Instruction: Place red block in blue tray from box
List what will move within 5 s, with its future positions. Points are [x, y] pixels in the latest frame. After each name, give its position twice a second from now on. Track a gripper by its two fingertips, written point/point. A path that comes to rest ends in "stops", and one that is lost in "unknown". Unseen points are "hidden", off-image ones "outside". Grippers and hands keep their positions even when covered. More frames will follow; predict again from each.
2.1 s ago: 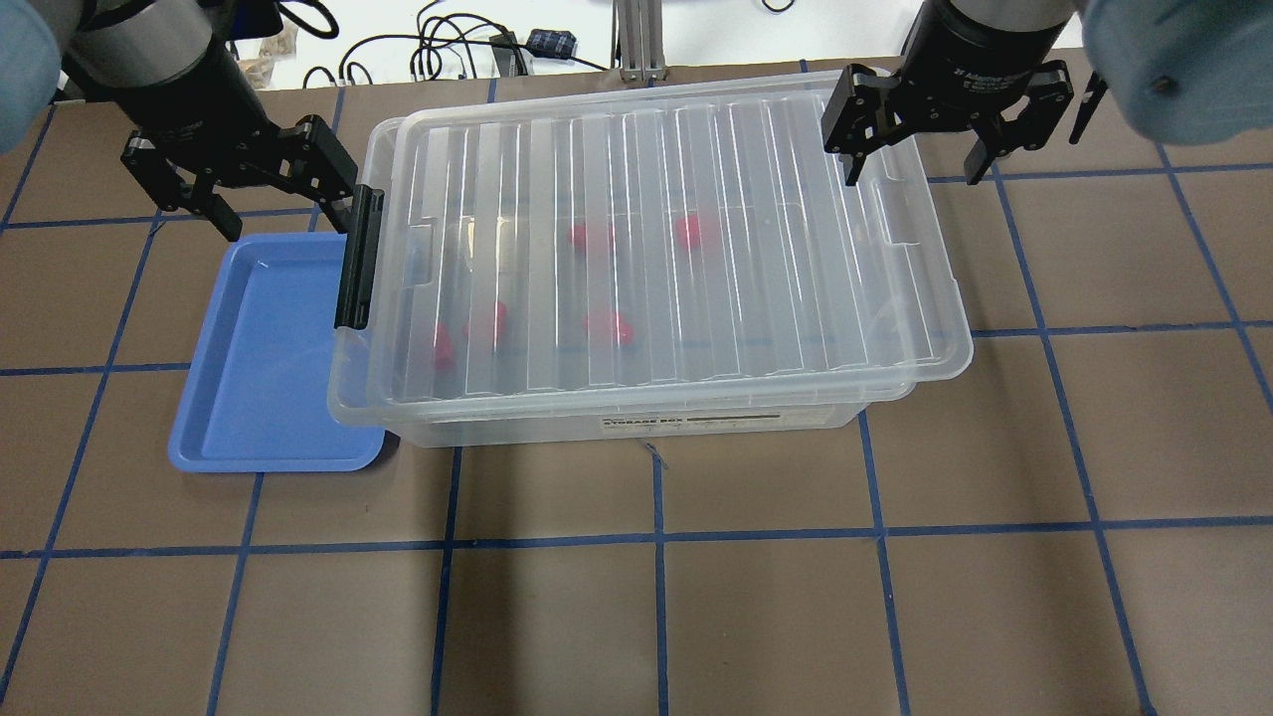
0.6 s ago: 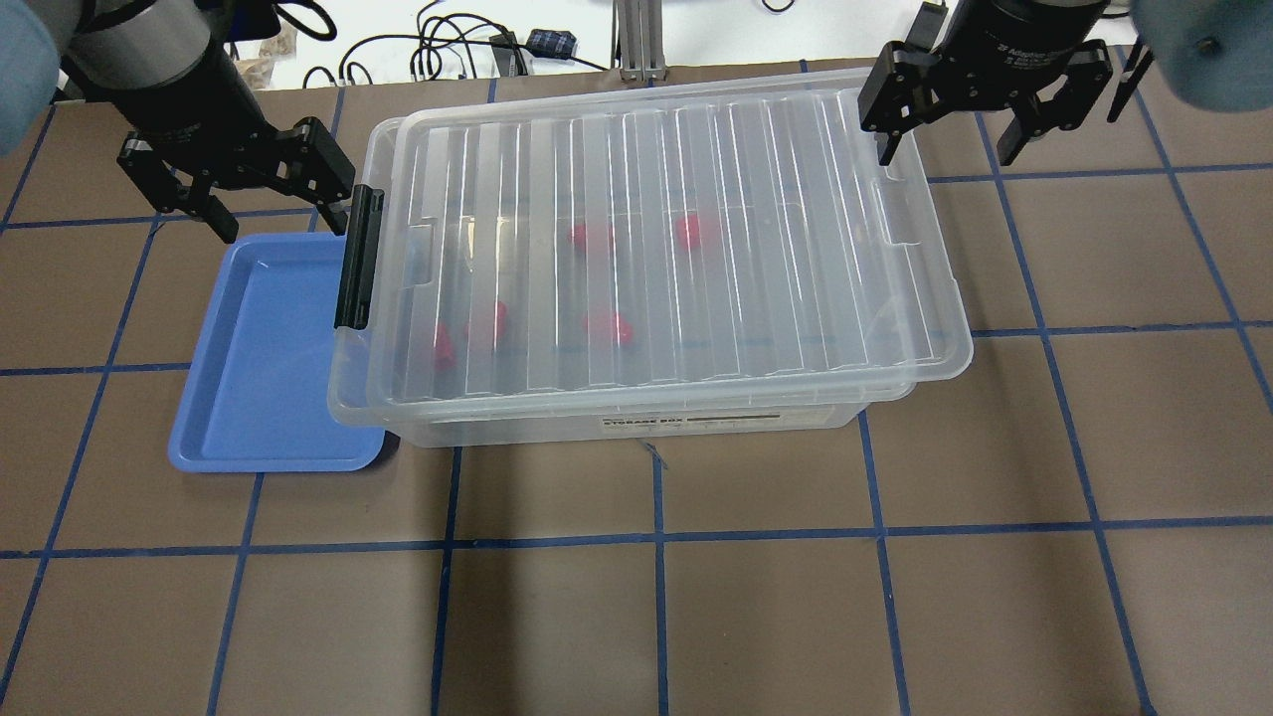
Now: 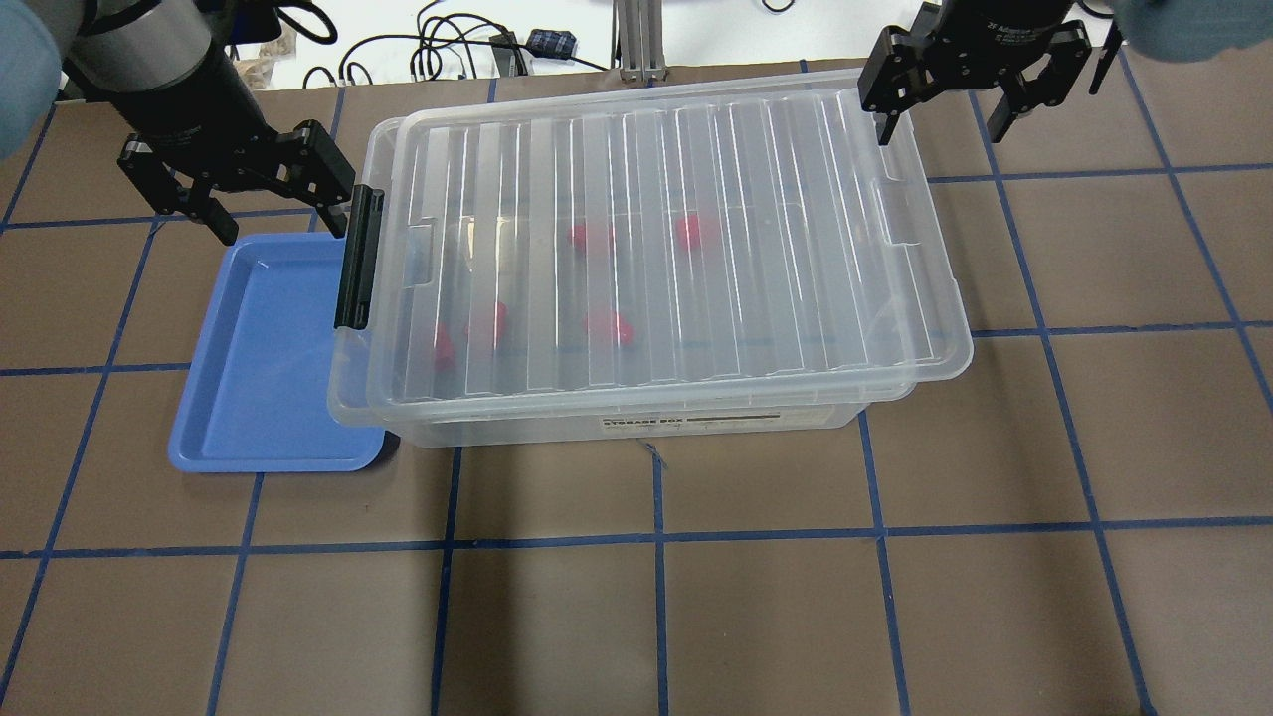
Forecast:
clear plastic box lid: [656, 237] [656, 237] [661, 236] [688, 234] [760, 232] [820, 231] [870, 231] stops
robot's left gripper: [239, 238]/[339, 231] [239, 239]/[338, 233] [243, 246]/[341, 240] [246, 249]/[344, 242] [249, 250]/[346, 242] [273, 241]/[365, 235] [349, 244]/[432, 250] [389, 262]/[462, 279] [415, 281]/[481, 300] [430, 293]/[491, 312] [440, 299]/[498, 319]
robot's right gripper: [885, 137]/[988, 135] [904, 156]/[992, 148] [914, 190]/[994, 179] [942, 198]/[1019, 185] [1011, 196]/[1089, 181] [1078, 198]/[1158, 185] [1130, 204]/[1212, 193] [1143, 197]/[1227, 186] [1151, 158]/[1240, 146] [1184, 135]/outside [1170, 136]/outside

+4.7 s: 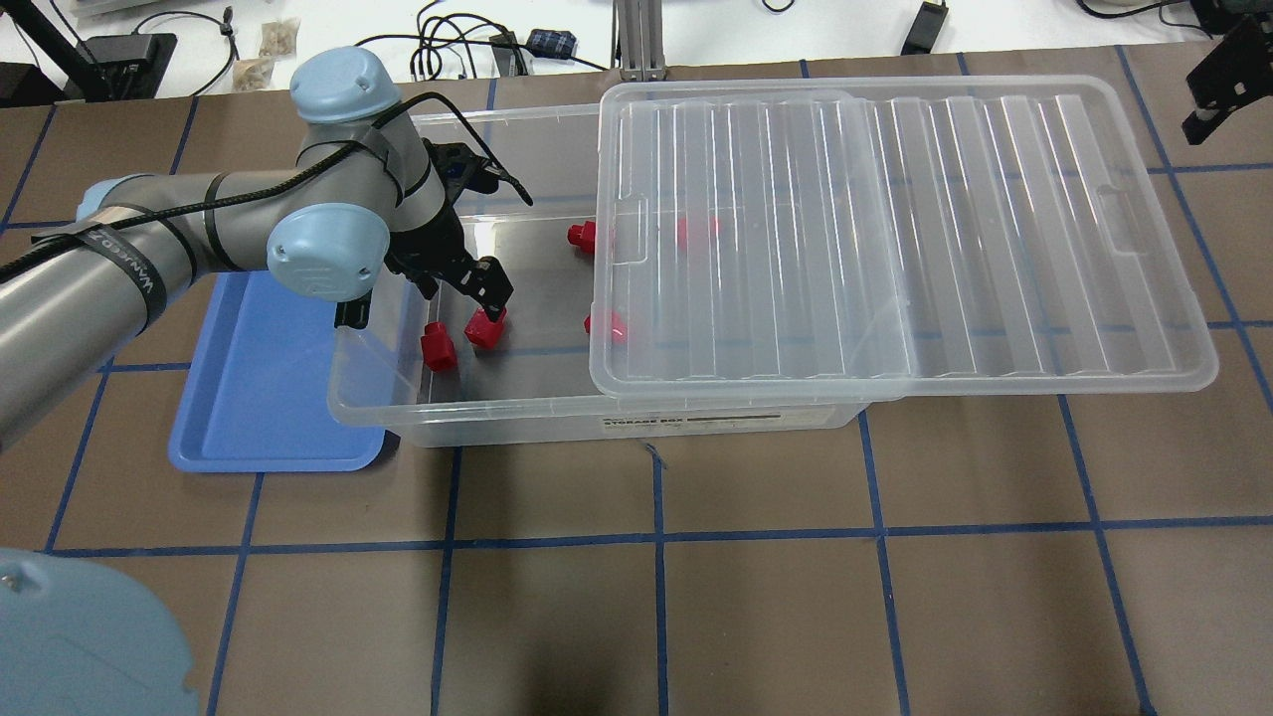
red block: [485, 322] [485, 322] [485, 324] [481, 321] [459, 284] [429, 230] [307, 192] [236, 244] [248, 284] [266, 312] [265, 327]
robot's left gripper: [435, 295]/[494, 315] [444, 302]/[500, 322] [452, 311]/[504, 332] [465, 323]/[499, 338] [469, 303]/[486, 310] [428, 237]/[448, 244] [295, 194]/[318, 196] [211, 248]/[233, 247] [251, 299]/[270, 299] [269, 316]/[287, 316] [258, 336]/[276, 336]
robot's right gripper: [1192, 135]/outside [1120, 134]/[1241, 135] [981, 141]/[1099, 146] [964, 145]/[1082, 151] [964, 144]/[1082, 151] [964, 144]/[1082, 151] [964, 145]/[1082, 151] [965, 147]/[1083, 151] [984, 143]/[1101, 144] [1141, 133]/[1258, 125] [1245, 157]/outside

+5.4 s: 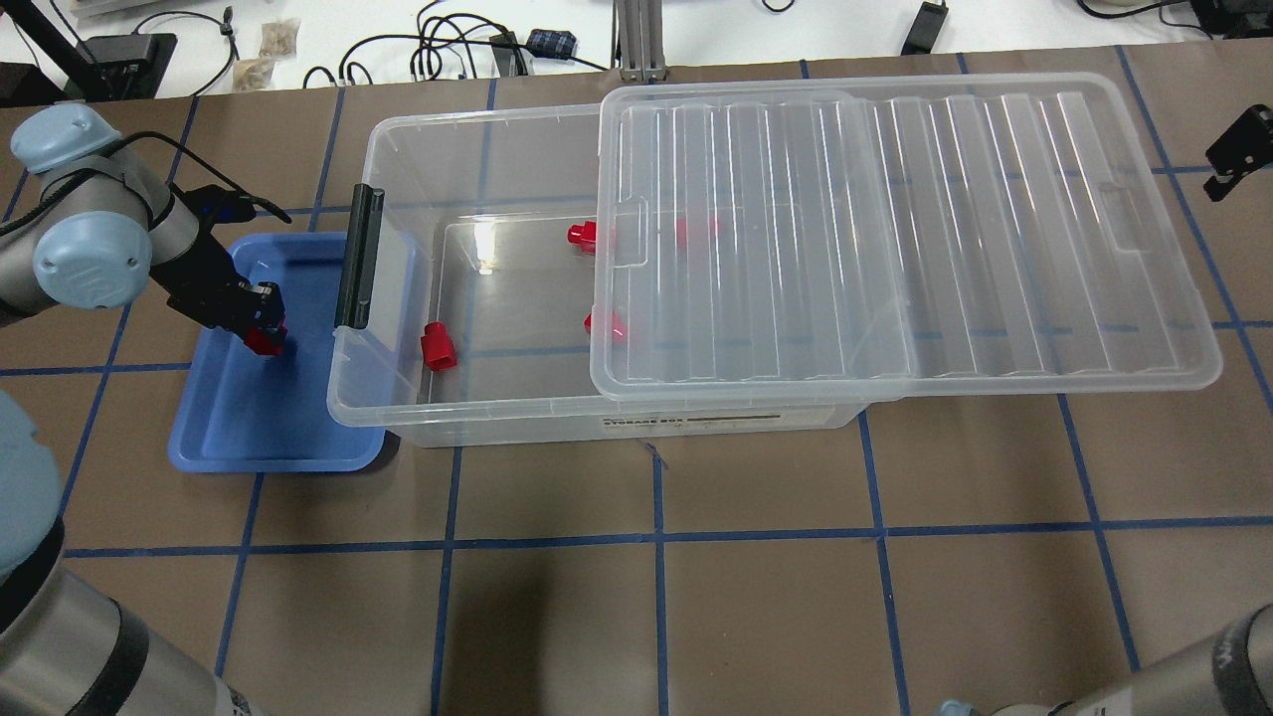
clear plastic box lid: [879, 231] [876, 231] [858, 231] [808, 229] [747, 231] [666, 237] stops
robot's left gripper: [261, 342]/[279, 341] [264, 343]/[282, 343] [243, 336]/[293, 335] [209, 296]/[274, 295] [155, 236]/[232, 231] [201, 199]/[293, 186] [273, 227]/[367, 216] [284, 249]/[377, 240] [285, 253]/[378, 243] [281, 255]/[375, 246] [265, 256]/[362, 249]
robot's right gripper: [1219, 190]/outside [1185, 214]/[1267, 206] [1144, 209]/[1222, 205] [1078, 196]/[1155, 191] [1000, 187]/[1079, 184] [913, 181]/[993, 179] [903, 161]/[985, 158] [893, 121]/[992, 117] [876, 177]/[984, 172] [885, 186]/[993, 180] [885, 187]/[993, 180]

